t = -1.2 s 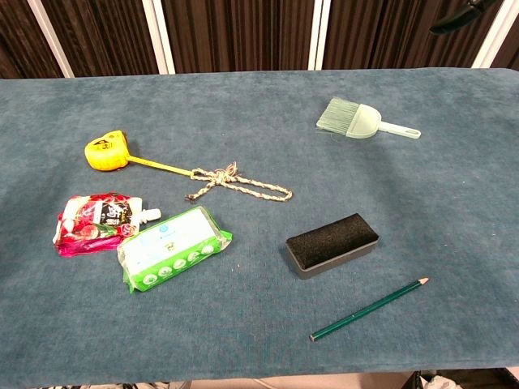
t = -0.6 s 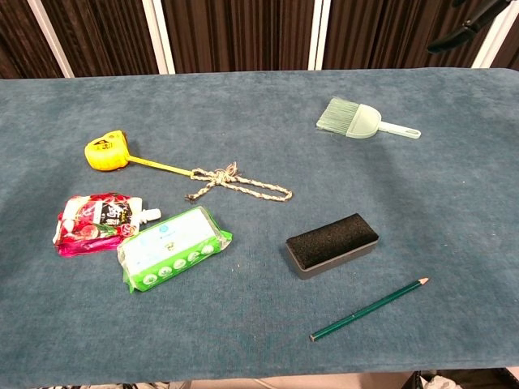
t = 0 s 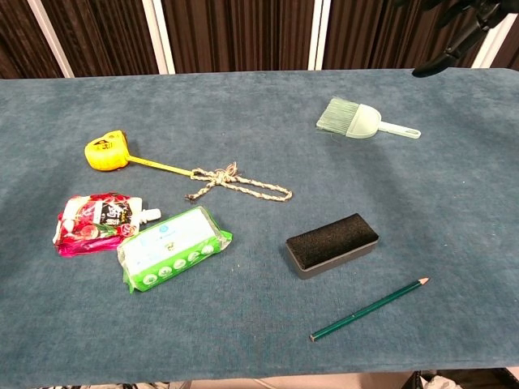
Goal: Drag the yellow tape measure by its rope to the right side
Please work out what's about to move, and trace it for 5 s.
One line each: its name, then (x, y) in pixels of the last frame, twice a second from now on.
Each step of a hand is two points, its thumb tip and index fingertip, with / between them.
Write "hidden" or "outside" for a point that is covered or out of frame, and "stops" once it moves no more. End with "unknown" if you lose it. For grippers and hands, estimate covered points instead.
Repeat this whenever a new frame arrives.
yellow tape measure: (109, 152) (109, 152) (109, 152) (109, 152) (109, 152) (109, 152) (109, 152) (109, 152) (109, 152) (121, 157) (170, 170)
knotted beige rope: (234, 182) (234, 182) (234, 182) (234, 182) (234, 182) (234, 182) (234, 182) (234, 182) (234, 178) (254, 168) (314, 150)
right robot hand: (414, 74)/(395, 5) (369, 136)/(349, 81) (315, 181)/(303, 144) (288, 195)/(280, 168) (285, 203)/(279, 179) (285, 200)/(282, 183) (283, 200)/(283, 187) (282, 200)/(285, 191) (282, 193)/(288, 186) (308, 174)/(313, 166) (371, 145)/(375, 136)

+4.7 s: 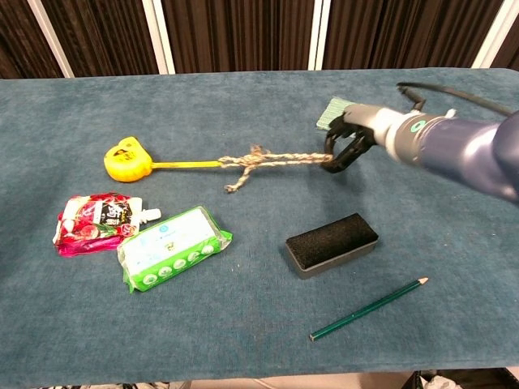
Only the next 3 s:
yellow tape measure: (129, 160) (197, 176) (352, 186) (422, 186) (465, 186) stops
knotted beige rope: (268, 162) (345, 142) (487, 112) hidden (476, 135) (454, 141) (439, 146)
right robot hand: (324, 165)/(328, 156) (402, 132)/(406, 122) outside outside outside outside outside

